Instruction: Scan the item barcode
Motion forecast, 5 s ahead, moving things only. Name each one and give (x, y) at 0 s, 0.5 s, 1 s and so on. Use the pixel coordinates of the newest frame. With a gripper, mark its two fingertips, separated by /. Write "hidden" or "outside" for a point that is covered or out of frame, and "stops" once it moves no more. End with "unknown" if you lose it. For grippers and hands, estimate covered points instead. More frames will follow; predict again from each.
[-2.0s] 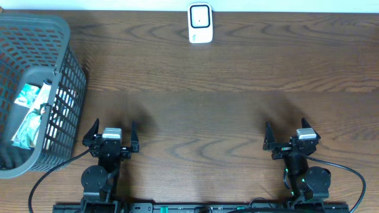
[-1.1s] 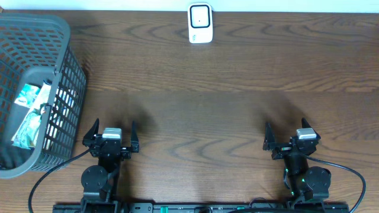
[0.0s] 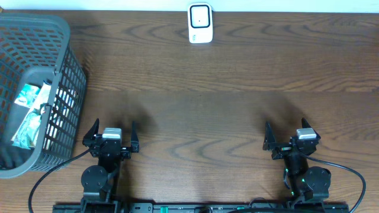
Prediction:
robot's left gripper: (99, 120)/(131, 122) (99, 120)/(131, 122) (99, 120)/(131, 122) (99, 120)/(131, 122) (98, 120)/(130, 120) (98, 104)/(132, 107) (101, 72)/(137, 77) (90, 50)/(131, 56) (19, 36)/(65, 24) outside outside/(9, 88)

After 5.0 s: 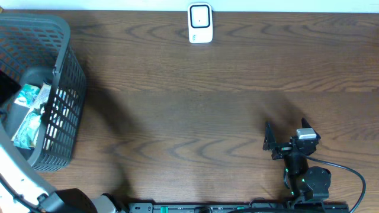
robot's left gripper: outside/(9, 88) (1, 131)/(30, 110) (8, 133)/(38, 118) (17, 136)/(44, 124) (20, 133)/(40, 124) (18, 130)/(36, 123) (27, 126)/(28, 126) outside (35, 39)/(37, 39) (168, 56)/(169, 56) (205, 94)/(207, 96)

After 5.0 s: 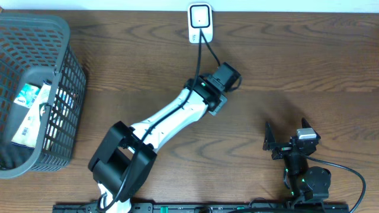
dark green square box: (46, 110) (46, 110) hidden (46, 110) (46, 110) (46, 110) (45, 110) (44, 109) hidden (37, 61) (139, 69)
robot's left gripper: (205, 94)/(207, 96) (188, 70)/(213, 85) outside/(35, 39) outside (20, 114)/(45, 95) (31, 119)/(55, 103) (40, 120)/(57, 109) (42, 119)/(55, 110) (6, 96)/(22, 84) (38, 71)/(56, 61) (131, 73)/(149, 71)

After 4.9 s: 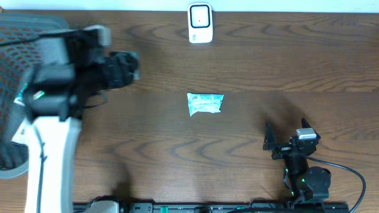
dark green square box: (131, 64) (168, 89) (169, 91) (171, 94) stops
robot's left gripper: (119, 68)/(138, 65) (156, 88)/(172, 85) (158, 95)/(180, 90) (89, 46)/(120, 33) outside/(5, 72) (7, 108)/(32, 87) (38, 108)/(58, 93) (47, 108)/(66, 96) (54, 112)/(72, 101) (63, 107)/(69, 103) (51, 92)/(52, 92)

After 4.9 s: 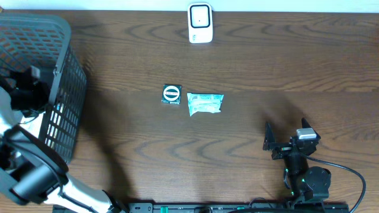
orange tissue pack: hidden (8, 47) (110, 55) (192, 75) (234, 99) (237, 106) stops
robot's left gripper: (59, 99)/(60, 99) (19, 63)/(20, 63) (118, 54)/(120, 55) (211, 90)/(212, 90) (232, 100)/(233, 100) (225, 92)/(239, 102) (190, 53)/(212, 61) (23, 43)/(52, 29) (5, 104)/(27, 84) (14, 124)/(40, 109) (26, 127)/(50, 115)

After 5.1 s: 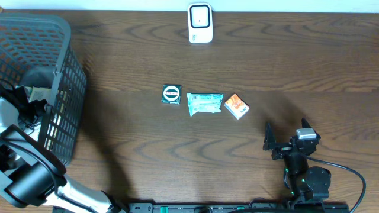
white snack bag with blue edges: (38, 119) (37, 119) (31, 113) (10, 78) (24, 49) (131, 78) (143, 96) (144, 100) stops
robot's left gripper: (27, 126)/(51, 115) (41, 119)/(43, 118) (35, 115)/(36, 115) outside (19, 43)/(21, 42) (128, 80)/(129, 79) (142, 96)/(144, 94) (135, 78)/(157, 66) (17, 56)/(47, 31) outside/(13, 71) (8, 106)/(27, 82)

